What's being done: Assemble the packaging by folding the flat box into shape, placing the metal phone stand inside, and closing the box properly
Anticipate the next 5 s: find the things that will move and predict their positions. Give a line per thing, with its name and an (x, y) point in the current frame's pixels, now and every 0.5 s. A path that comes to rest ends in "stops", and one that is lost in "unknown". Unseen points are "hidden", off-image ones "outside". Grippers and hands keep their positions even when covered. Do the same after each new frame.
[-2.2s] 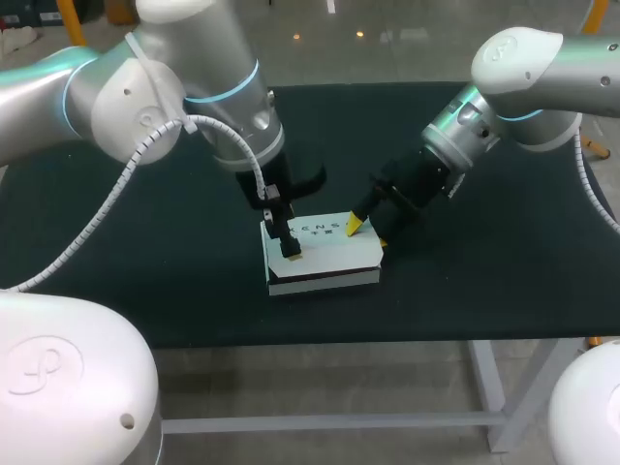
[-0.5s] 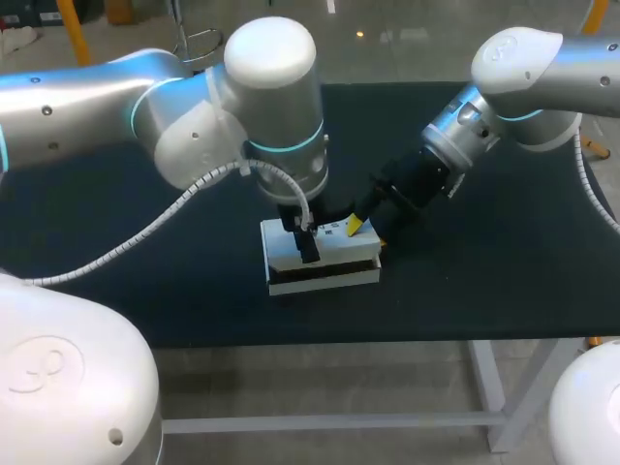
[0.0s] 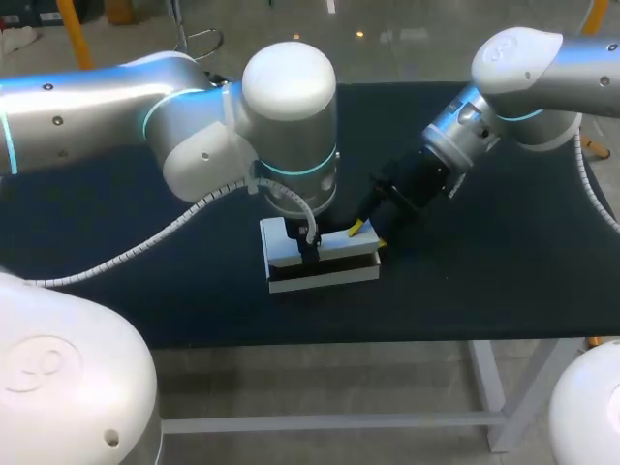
robot's left gripper: (308, 246) (308, 248) (306, 251) (306, 253) (306, 255) (306, 257) (308, 258) (295, 246) (284, 252) (283, 257) (284, 263)
robot's right gripper: (364, 239) (366, 238) (378, 234) (376, 234) (368, 246) (371, 253) (371, 253) (368, 253) (368, 253) (368, 255) (368, 258)

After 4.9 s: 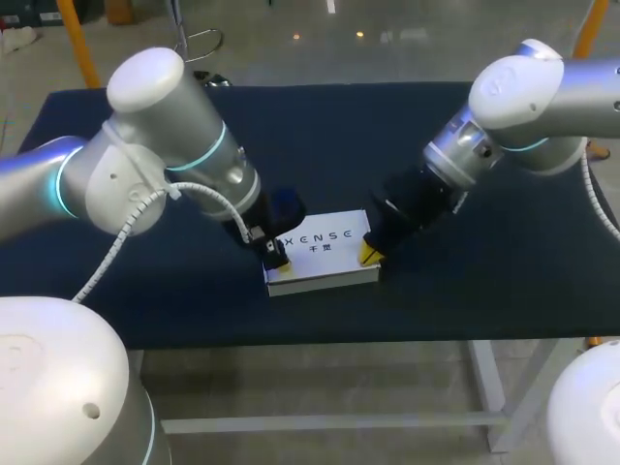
robot's left gripper: (284, 263) (285, 258) (284, 264) (291, 257) (302, 257) (309, 271) (315, 270) (331, 296) (340, 308) (336, 300) (331, 284)
robot's right gripper: (368, 259) (364, 249) (369, 260) (369, 244) (395, 206) (437, 187) (443, 188) (473, 180) (487, 178) (496, 176) (497, 176)

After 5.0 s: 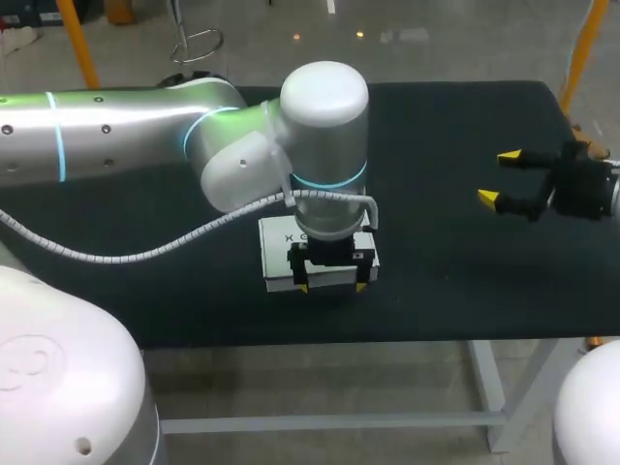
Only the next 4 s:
white cardboard box: (319, 251) (312, 230) (306, 206) (301, 183) (296, 164) (292, 145) (287, 126) stops
robot's left gripper: (331, 284) (322, 260) (311, 232) (304, 208) (297, 186) (289, 163) (285, 147) (288, 141) (288, 142)

